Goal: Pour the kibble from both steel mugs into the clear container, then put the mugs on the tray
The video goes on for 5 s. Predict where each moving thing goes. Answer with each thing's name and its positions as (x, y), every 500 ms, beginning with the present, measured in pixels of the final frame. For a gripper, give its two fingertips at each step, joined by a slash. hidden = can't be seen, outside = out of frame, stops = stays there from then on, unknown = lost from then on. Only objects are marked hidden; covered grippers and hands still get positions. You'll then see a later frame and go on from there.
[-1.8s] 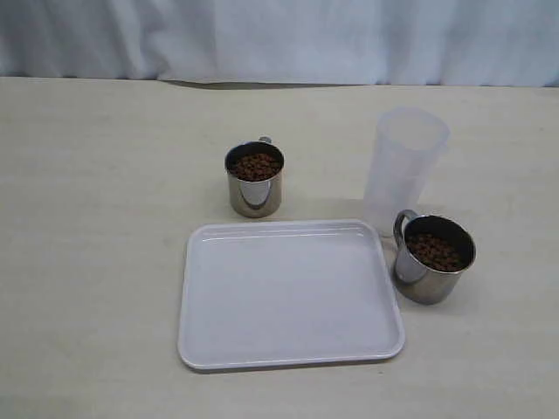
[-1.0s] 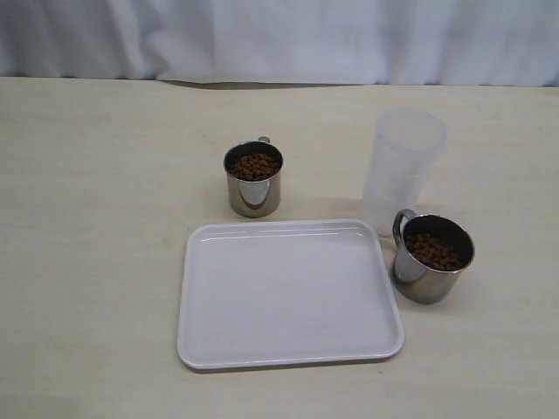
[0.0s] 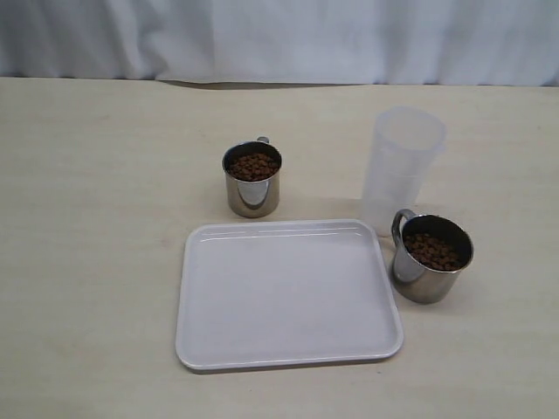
robot's left gripper: outside outside (104, 212)/(104, 212) (141, 199)/(141, 199) (159, 190)/(159, 190) (167, 191)/(167, 191) (189, 168)/(204, 198) (189, 168)/(207, 198) (222, 167)/(239, 201) (230, 164)/(247, 195) (253, 162)/(269, 194)

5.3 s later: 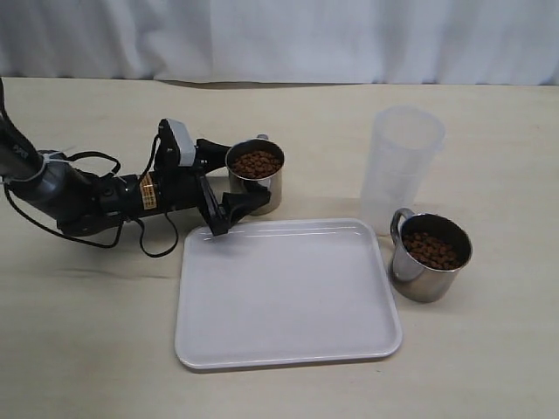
steel mug: (255, 175) (256, 175) (255, 175) (255, 175) (255, 175) (234, 167) (234, 132) (257, 83) (325, 70) (348, 58) (354, 72)
robot's left gripper: (253, 158)/(270, 190) (263, 155)/(282, 186) (263, 159)/(280, 187) (262, 160)/(280, 187) (262, 160)/(280, 187) (236, 147)/(255, 171) (231, 117)/(249, 142) (249, 60)/(273, 95) (321, 47)/(346, 89) (345, 35)/(367, 83) (352, 44)/(368, 94)

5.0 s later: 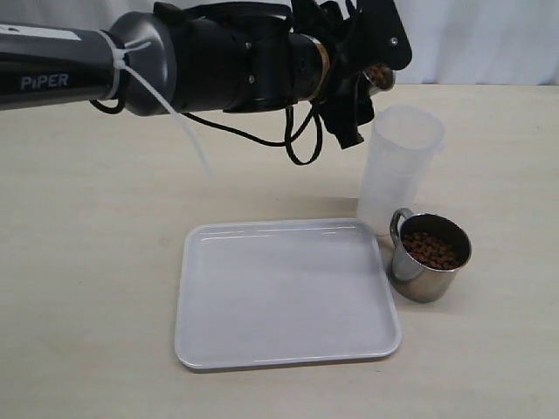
steel mug: (354, 72) (357, 76) (365, 80) (367, 78) (370, 75) (374, 73) (376, 71) (378, 71) (380, 70) stops
robot's left gripper: (352, 44)/(368, 94) (352, 44)/(365, 95) (372, 53)/(380, 106) (369, 50)/(375, 104) (373, 32)/(379, 87) (369, 42)/(372, 97) (387, 42)/(384, 98) (387, 38)/(382, 94) (392, 41)/(386, 97) stops

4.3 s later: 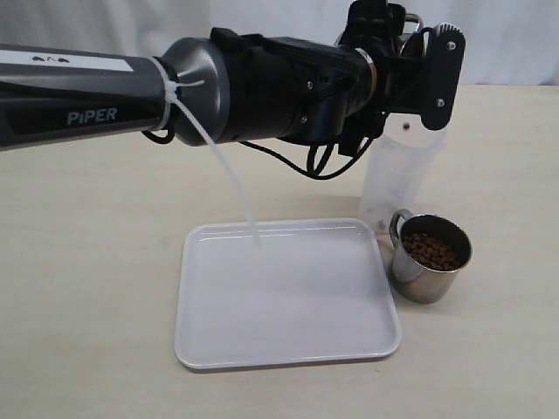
steel mug: (381, 70) (382, 71) (383, 72) (384, 73) (384, 73) (390, 64) (389, 62) (388, 61) stops
robot's left gripper: (393, 38)/(384, 94) (395, 38)/(384, 94) (395, 38)/(384, 94) (395, 51)/(380, 104) (394, 49)/(377, 101) (402, 39)/(383, 92) (397, 37)/(377, 90) (399, 37)/(377, 89) (400, 35)/(377, 87) (404, 35)/(377, 86) (406, 35)/(378, 85)

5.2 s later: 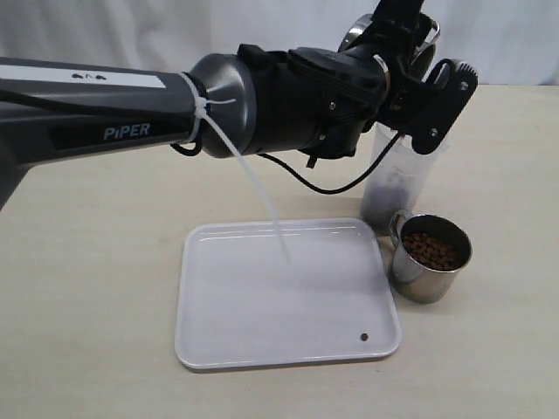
steel mug: (389, 57) (397, 56) (404, 56) (406, 54) (409, 50) (414, 49) (421, 50) (426, 54) (429, 55) (427, 58) (421, 62)
robot's left gripper: (406, 34)/(378, 84) (409, 31)/(378, 80) (425, 36)/(391, 85) (428, 35)/(390, 81) (433, 30)/(391, 74) (438, 32)/(393, 71) (448, 35)/(398, 69) (461, 44)/(404, 68) (466, 54)/(407, 62) (471, 50)/(410, 53) (462, 56)/(403, 67)

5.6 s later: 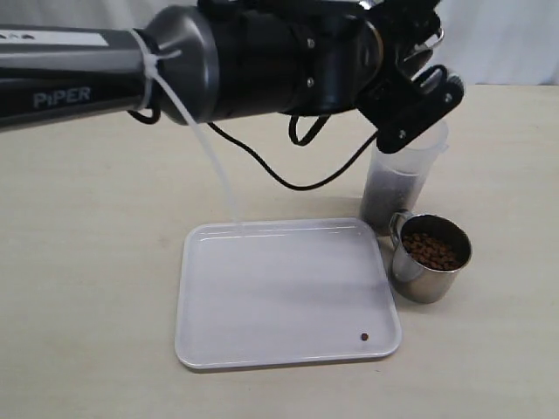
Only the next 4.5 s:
steel mug: (397, 35) (350, 23) (303, 12) (210, 46) (112, 94) (114, 168) (138, 202) (135, 207) stops
robot's left gripper: (410, 26)/(366, 69) outside/(358, 44) outside/(317, 39) (163, 28)/(205, 72) (103, 76)/(153, 100) (111, 156)/(151, 174) (138, 189)/(171, 210) (130, 196)/(168, 219) (114, 178)/(156, 204) (76, 131)/(109, 145)

